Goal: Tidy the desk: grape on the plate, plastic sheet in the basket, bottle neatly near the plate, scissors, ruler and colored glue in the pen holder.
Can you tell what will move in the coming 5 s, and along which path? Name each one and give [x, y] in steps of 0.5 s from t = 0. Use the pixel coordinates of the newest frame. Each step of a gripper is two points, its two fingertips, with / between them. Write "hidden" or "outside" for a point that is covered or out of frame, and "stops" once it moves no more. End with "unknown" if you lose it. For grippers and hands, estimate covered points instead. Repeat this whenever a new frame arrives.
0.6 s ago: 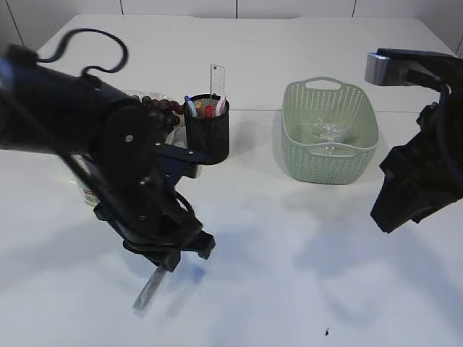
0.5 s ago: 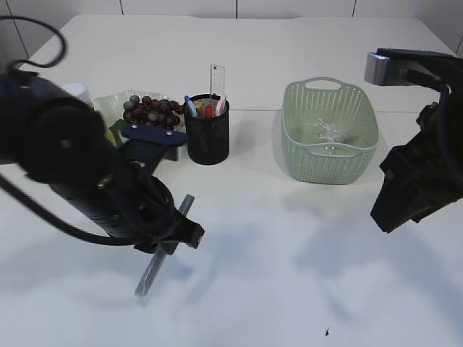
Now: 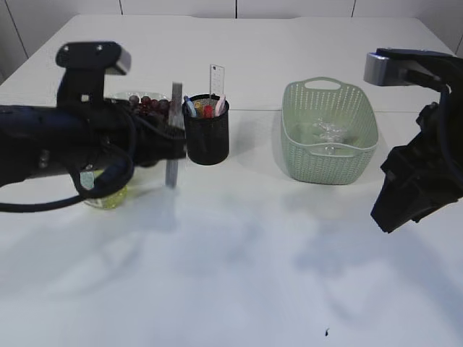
silver glitter glue pen: [174, 134] [188, 81] [201, 44] [206, 56] [205, 58] [206, 59] [206, 112] [206, 127] stops
clear plastic ruler: [216, 106] [216, 106] [216, 106] [216, 106] [216, 106] [216, 106] [212, 112] [208, 118] stops
robot's left gripper: [174, 135]/[178, 136] [174, 56]/[178, 57] [205, 48]/[208, 48] [207, 54]/[210, 54] [206, 53]/[209, 53] [206, 57]/[210, 57] [202, 60]/[214, 62] [166, 35]/[181, 36] [127, 46]/[147, 48] [45, 59]/[64, 64] outside
robot's right gripper: [382, 224]/[407, 214] [382, 224]/[407, 214] [382, 224]/[406, 214] [383, 224]/[407, 214] [383, 224]/[406, 214] [383, 224]/[406, 214] [383, 224]/[406, 214] [378, 211]/[402, 202] [405, 195]/[431, 186] outside outside

